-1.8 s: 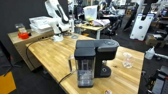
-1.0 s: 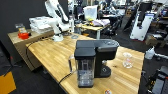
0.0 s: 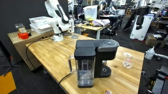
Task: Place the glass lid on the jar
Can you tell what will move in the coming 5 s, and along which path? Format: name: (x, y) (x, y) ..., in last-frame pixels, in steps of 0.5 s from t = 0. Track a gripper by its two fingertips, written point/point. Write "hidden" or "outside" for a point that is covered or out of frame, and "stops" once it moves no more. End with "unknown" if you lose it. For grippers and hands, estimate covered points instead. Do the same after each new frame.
gripper: (139, 29)/(138, 30) (138, 31)/(136, 33) (138, 41)/(135, 42) (137, 42)/(134, 43) (138, 43)/(134, 44) (137, 48)/(133, 49) (137, 51)/(132, 52) (136, 51)/(132, 52) (133, 52)/(129, 53) (131, 52)/(127, 54) (131, 53)/(127, 54)

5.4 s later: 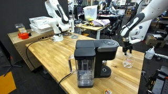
clear glass lid: (127, 55) (127, 55) (128, 55) (128, 54) (128, 52) (128, 49) (129, 51) (130, 53) (130, 55) (130, 57) (131, 57)
gripper: (131, 53)/(126, 55) (130, 53)/(127, 55) (129, 54)/(128, 54) (129, 54)/(128, 54) (130, 50)/(128, 51) (129, 48)/(128, 49) (131, 49)/(130, 50) (133, 51)/(132, 52) (132, 54)/(131, 55) (132, 55)/(131, 56) (132, 55)/(132, 56)

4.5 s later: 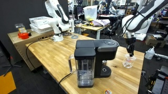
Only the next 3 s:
gripper: (132, 55)/(131, 56) (132, 55)/(132, 56) (133, 56)/(132, 58) (133, 55)/(131, 58) (132, 51)/(130, 55) (137, 48)/(134, 52) (149, 45)/(146, 47)

